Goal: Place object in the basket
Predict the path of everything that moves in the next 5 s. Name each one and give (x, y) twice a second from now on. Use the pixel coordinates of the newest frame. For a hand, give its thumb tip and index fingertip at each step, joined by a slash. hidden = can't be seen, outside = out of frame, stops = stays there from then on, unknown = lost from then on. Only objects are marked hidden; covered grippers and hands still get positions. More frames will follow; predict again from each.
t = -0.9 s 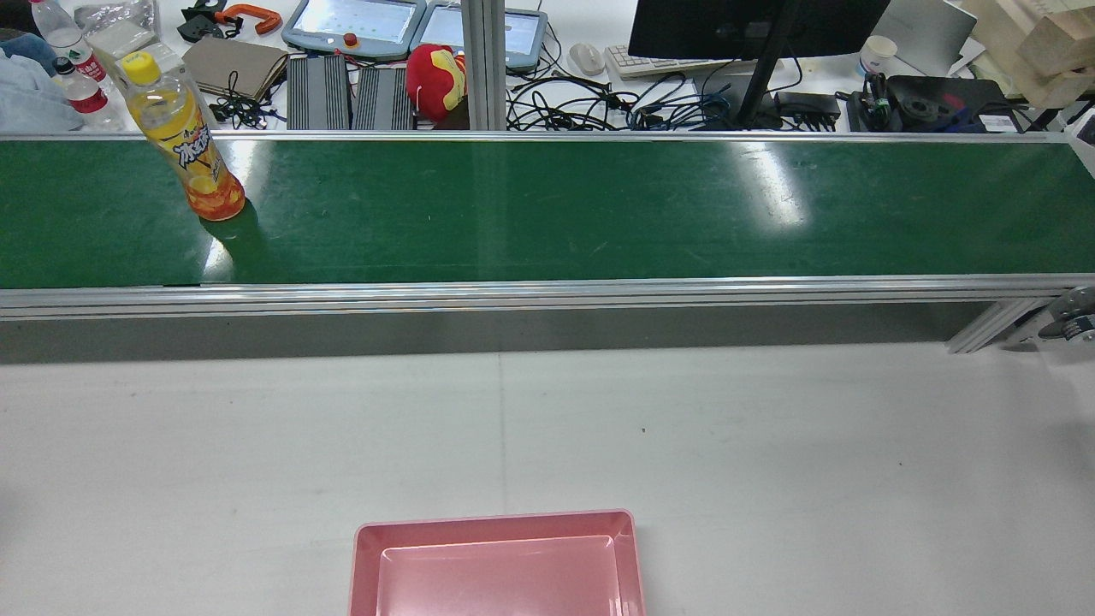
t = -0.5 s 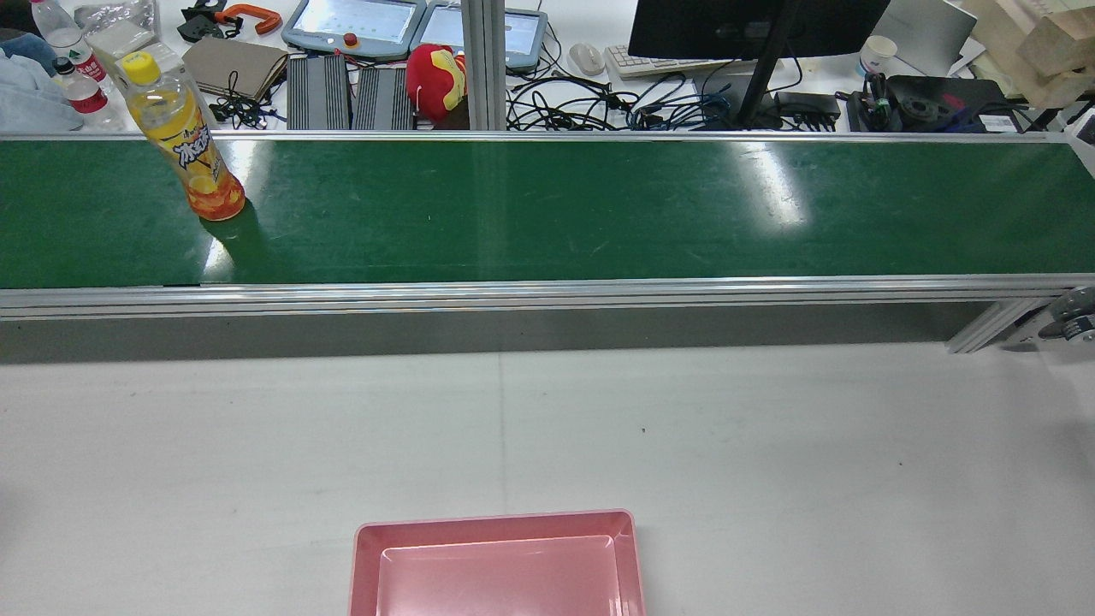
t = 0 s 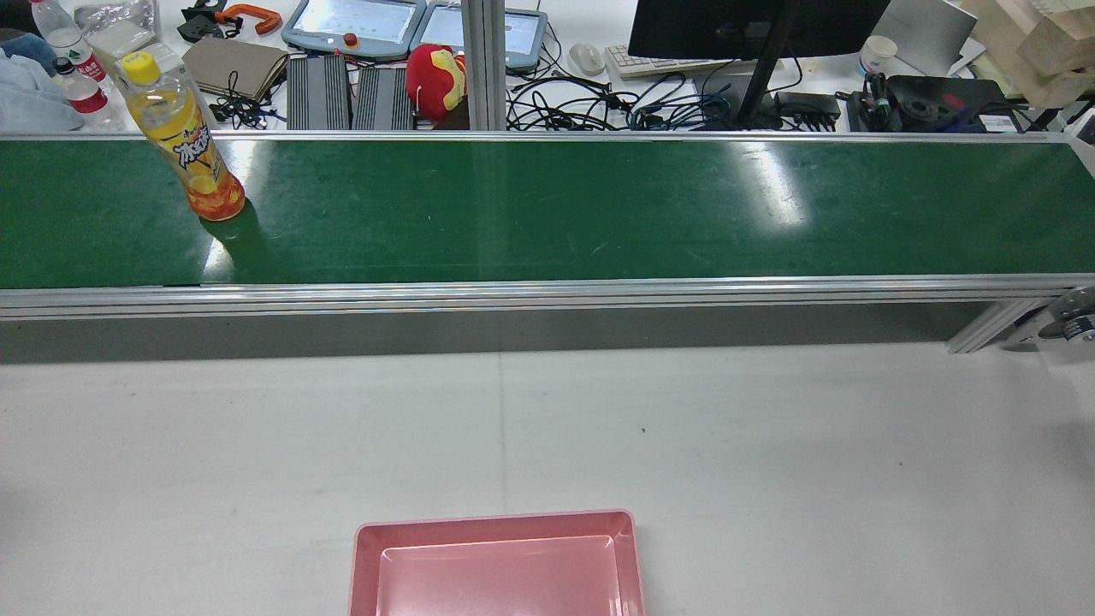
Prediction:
orange drink bottle with yellow cap: (181, 140) (181, 140) (181, 140) (181, 140) (181, 140) (181, 140) (185, 139) (181, 142) (168, 147) (210, 132) (340, 216)
five-fingered robot hand: outside outside outside (36, 176)/(84, 63) (83, 172)/(112, 56) (144, 174)/(168, 62) (190, 175)/(218, 72) (205, 157)/(229, 84) (204, 144)/(198, 103) (243, 132)/(245, 99) (368, 221)/(376, 187)

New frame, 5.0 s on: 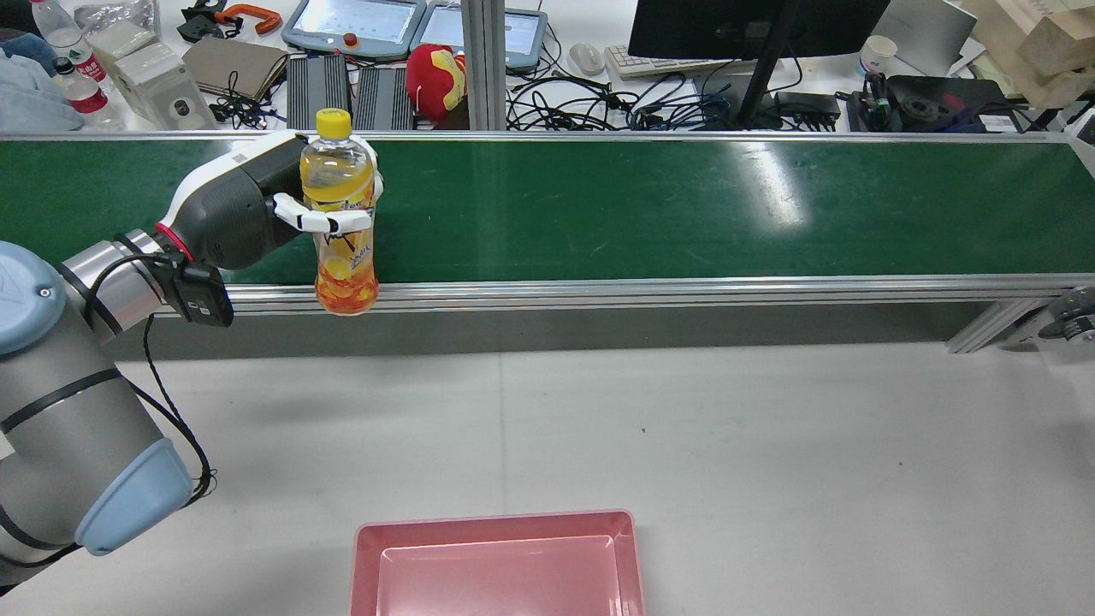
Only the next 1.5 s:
orange drink bottle with yellow cap: (340, 216) (414, 346) (453, 439) (481, 520)
five-fingered robot hand: (368, 221)/(376, 187) (440, 360)/(454, 315) (480, 464)/(496, 406) (508, 555)/(525, 484)

